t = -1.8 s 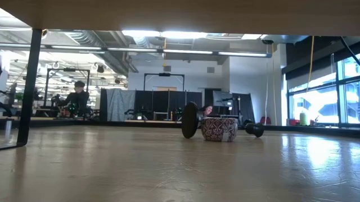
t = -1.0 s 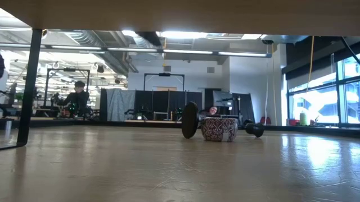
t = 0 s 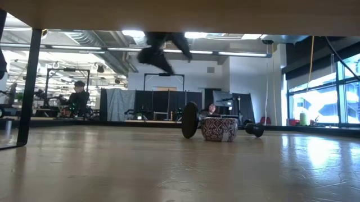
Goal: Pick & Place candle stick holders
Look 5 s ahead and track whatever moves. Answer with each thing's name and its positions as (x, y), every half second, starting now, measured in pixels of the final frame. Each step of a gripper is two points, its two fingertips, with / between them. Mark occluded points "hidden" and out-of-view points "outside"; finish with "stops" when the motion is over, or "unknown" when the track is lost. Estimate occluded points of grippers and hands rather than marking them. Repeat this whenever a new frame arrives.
black candlestick holder: (220, 123) (220, 123) (220, 123) (220, 123) (220, 123) (213, 114) (205, 101) (196, 89) (178, 30) hidden hidden
left gripper: (173, 75)/(191, 59) (184, 108)/(201, 98) (199, 108)/(218, 95) (205, 116)/(225, 105) (207, 123)/(227, 116) (202, 118)/(219, 113) (196, 109)/(209, 107) (190, 100)/(199, 101) (175, 38)/(185, 38) outside outside

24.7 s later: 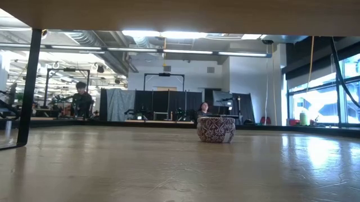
right gripper: outside outside outside outside outside outside outside outside (264, 42)/(262, 39) (249, 55)/(246, 53) (233, 79)/(230, 76)

